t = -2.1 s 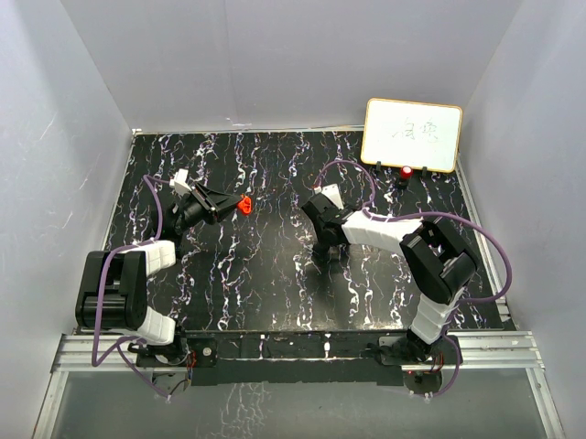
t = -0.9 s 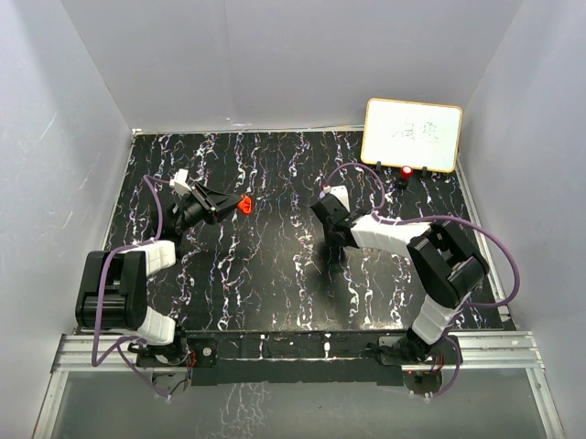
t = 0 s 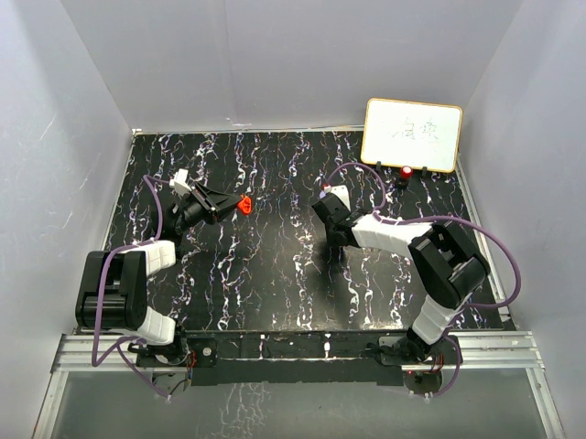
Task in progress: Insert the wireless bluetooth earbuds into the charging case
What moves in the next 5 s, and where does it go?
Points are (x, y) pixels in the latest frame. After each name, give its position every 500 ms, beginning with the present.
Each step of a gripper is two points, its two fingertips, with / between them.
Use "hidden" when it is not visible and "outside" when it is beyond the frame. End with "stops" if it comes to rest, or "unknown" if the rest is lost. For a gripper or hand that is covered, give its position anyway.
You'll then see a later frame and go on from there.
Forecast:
red charging case: (244, 205) (244, 205) (244, 205) (244, 205) (244, 205) (244, 205) (244, 205) (252, 206) (269, 207) (287, 205) (298, 204)
red earbud: hidden hidden hidden hidden hidden hidden hidden hidden (327, 205) (318, 200) (312, 209)
robot's left gripper: (241, 201)/(241, 197) (241, 201)/(241, 197) (241, 201)/(241, 198) (241, 201)/(241, 198) (241, 201)/(241, 198) (241, 201)/(241, 198) (241, 201)/(241, 198) (246, 202)/(246, 199) (267, 204)/(268, 201) (285, 201)/(285, 198) (298, 201)/(298, 197)
robot's right gripper: (336, 240)/(341, 239) (336, 239)/(341, 239) (337, 239)/(341, 239) (337, 239)/(341, 238) (335, 238)/(339, 237) (334, 237)/(338, 237) (335, 235)/(337, 235) (332, 221)/(334, 221) (330, 206)/(331, 206) (320, 200)/(322, 199) (314, 209)/(316, 208)

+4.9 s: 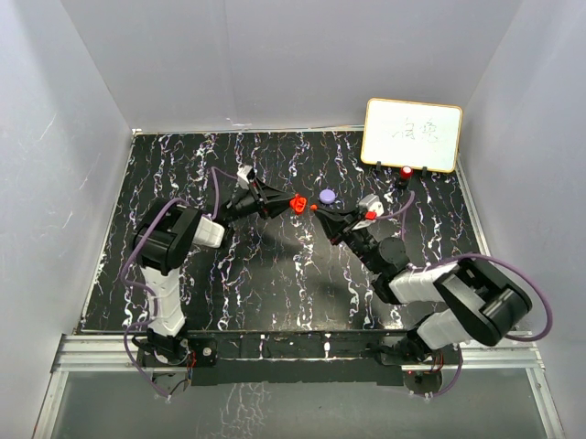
red charging case: (298, 204) (302, 208) (303, 212) (305, 217) (306, 217) (307, 217) (307, 216) (308, 215) (309, 213) (309, 210) (310, 215)
robot's left gripper: (297, 201)/(296, 197) (301, 204)/(301, 200) (302, 209)/(302, 205) (306, 213)/(305, 209) (307, 212)/(307, 208) (308, 212)/(308, 208) (309, 212)/(309, 208) (309, 210)/(309, 206) (310, 209)/(309, 205) (310, 206)/(310, 202) (310, 212)/(310, 208)
robot's right gripper: (316, 208)/(317, 207) (310, 219)/(311, 218) (310, 214)/(311, 213) (310, 212)/(311, 211) (310, 212)/(312, 210) (310, 212)/(312, 211) (311, 212)/(312, 210) (312, 211)/(313, 210) (312, 211)/(313, 210) (311, 211)/(316, 207) (328, 197)/(339, 191)

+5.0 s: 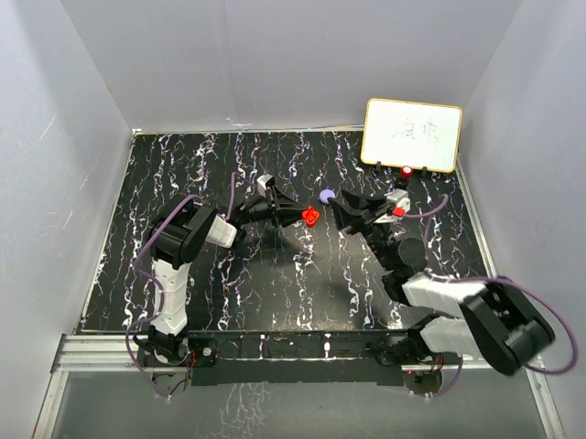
red charging case: (310, 216) (309, 215) (306, 202) (305, 199) (305, 203) (305, 203) (306, 202) (307, 203) (306, 201) (301, 206) (293, 210)
red earbud: (312, 216) (310, 215) (308, 202) (307, 199) (307, 203) (307, 203) (307, 202) (308, 203) hidden hidden hidden
robot's left gripper: (310, 213)/(310, 208) (308, 212)/(308, 207) (304, 199)/(304, 195) (302, 195)/(302, 192) (302, 199)/(302, 195) (302, 202)/(302, 198) (301, 204)/(301, 200) (302, 205)/(302, 202) (304, 208)/(303, 204) (295, 211)/(295, 207) (288, 213)/(290, 210)
robot's right gripper: (330, 196)/(341, 189) (330, 205)/(345, 203) (323, 226)/(337, 223) (306, 229)/(320, 224) (300, 215)/(314, 211) (303, 209)/(318, 206) (306, 208)/(323, 205) (308, 209)/(325, 206) (319, 205)/(339, 203) (328, 205)/(351, 204) (331, 212)/(361, 211)

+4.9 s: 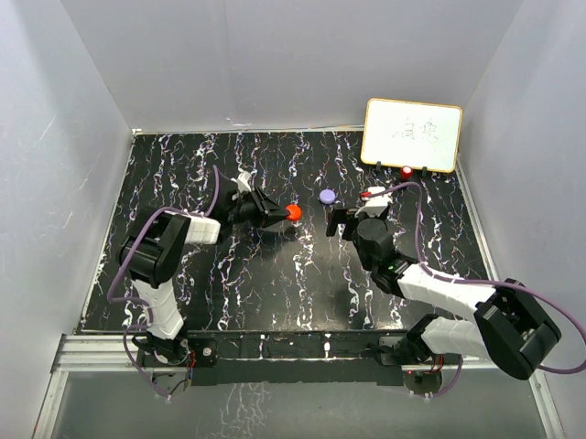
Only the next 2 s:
robot's left gripper: (287, 216)/(290, 213) (294, 212)/(297, 210) (293, 215)/(302, 208) (243, 206)/(262, 192) (208, 219)/(233, 205)
robot's right gripper: (330, 212)/(361, 211) (336, 205)/(368, 206) (336, 206)/(367, 206) (334, 211)/(365, 211) (352, 229)/(380, 238)

